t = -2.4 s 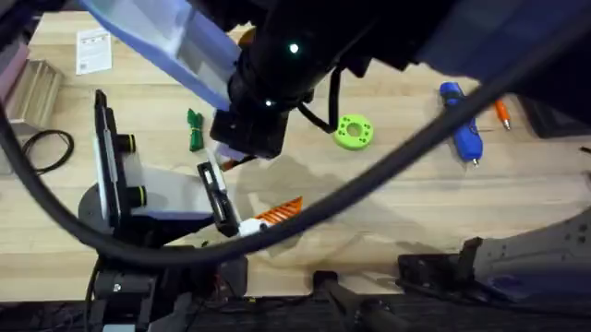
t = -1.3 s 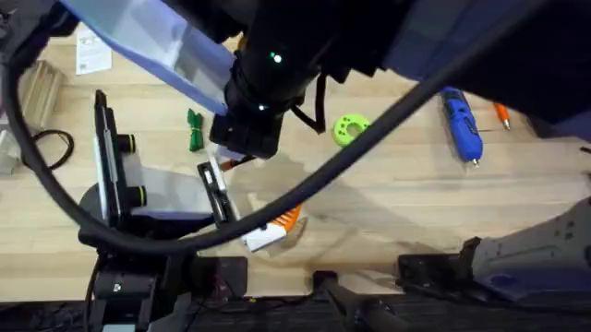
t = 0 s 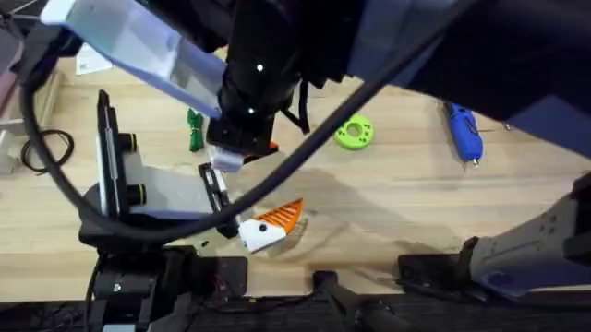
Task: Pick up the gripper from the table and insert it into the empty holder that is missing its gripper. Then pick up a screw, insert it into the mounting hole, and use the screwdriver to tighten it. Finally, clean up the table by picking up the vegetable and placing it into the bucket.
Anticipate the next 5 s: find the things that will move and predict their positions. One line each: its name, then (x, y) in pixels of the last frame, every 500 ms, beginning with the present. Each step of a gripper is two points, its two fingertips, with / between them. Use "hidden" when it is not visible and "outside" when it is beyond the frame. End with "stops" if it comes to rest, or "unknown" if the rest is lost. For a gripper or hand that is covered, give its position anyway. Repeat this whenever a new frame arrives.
small black screw: hidden hidden (232, 148) (232, 150) (234, 153) (240, 169) (242, 174) stops
left gripper: (279, 148)/(303, 198) (279, 148)/(303, 198) (279, 148)/(303, 198) (279, 149)/(302, 197) (280, 152)/(300, 193) (287, 165)/(293, 177) (289, 169)/(291, 172) stops
right gripper: (223, 152)/(243, 148) (223, 138)/(254, 129) (318, 93)/(353, 80) (392, 81)/(434, 74) (416, 88)/(462, 85) (441, 81)/(489, 83) (443, 95)/(496, 93) (435, 111)/(502, 108) (432, 117)/(501, 112) (432, 120)/(496, 112) (444, 113)/(471, 113)

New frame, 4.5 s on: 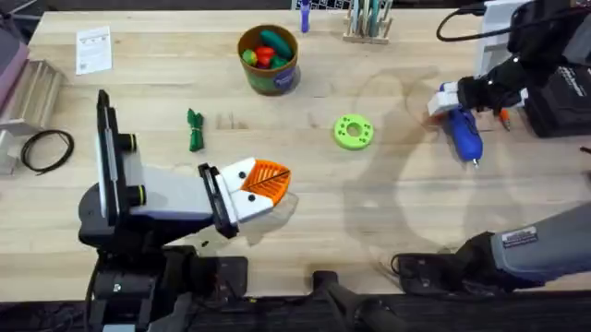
blue electric screwdriver: (462, 123) (461, 123) (462, 103) (438, 43) (374, 19) (326, 14) (307, 28) (270, 45) (232, 62) (222, 71) (222, 78)
right gripper: (431, 121)/(498, 112) (443, 114)/(473, 112) (447, 91)/(473, 89) (427, 9)/(454, 8) outside outside outside outside (201, 65)/(209, 37) (203, 75)/(210, 45) (205, 89)/(211, 57)

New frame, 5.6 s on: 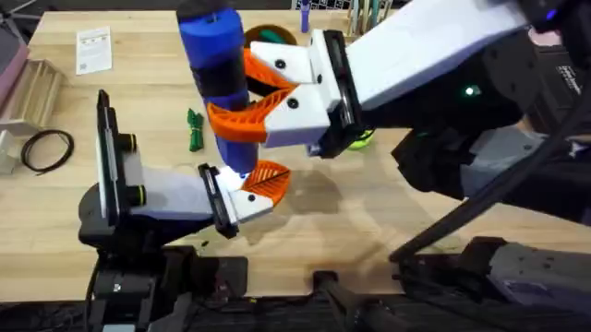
blue electric screwdriver: (222, 87) (213, 94) (211, 98) (211, 100) (212, 101) (212, 103) (204, 96) (214, 53) (353, 60) (428, 93) (433, 114)
right gripper: (208, 106)/(213, 72) (200, 118)/(206, 83) (199, 122)/(205, 86) (199, 123)/(205, 88) (199, 125)/(205, 89) (200, 125)/(206, 91) (192, 120)/(198, 85) (180, 41)/(187, 14) (335, 59)/(354, 45) (406, 96)/(425, 72) (411, 124)/(430, 97)

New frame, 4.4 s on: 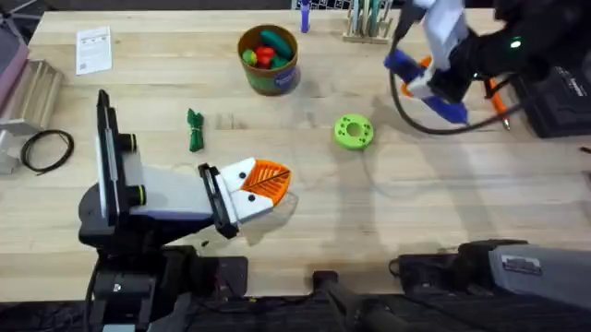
blue electric screwdriver: (427, 88) (433, 116) stops
green toy asparagus bundle: (196, 130) (196, 130) (196, 130) (196, 130) (196, 130) (196, 130) (196, 130) (195, 130) (190, 128) (201, 102) (248, 46)
small black screw: (242, 174) (242, 174) (237, 166) (226, 147) (164, 128) hidden hidden hidden hidden hidden hidden
left gripper: (289, 169)/(291, 172) (289, 169)/(291, 172) (284, 161)/(293, 174) (270, 141)/(297, 180) (215, 118)/(264, 144) (194, 106)/(237, 114) (166, 115)/(211, 110) (171, 134)/(210, 126) (185, 134)/(196, 133) (196, 107)/(205, 106) (242, 48)/(251, 48)
right gripper: (404, 90)/(424, 65) (416, 121)/(428, 102) (403, 111)/(436, 75) (405, 61)/(441, 49) (414, 80)/(454, 79) (408, 95)/(451, 95) stops

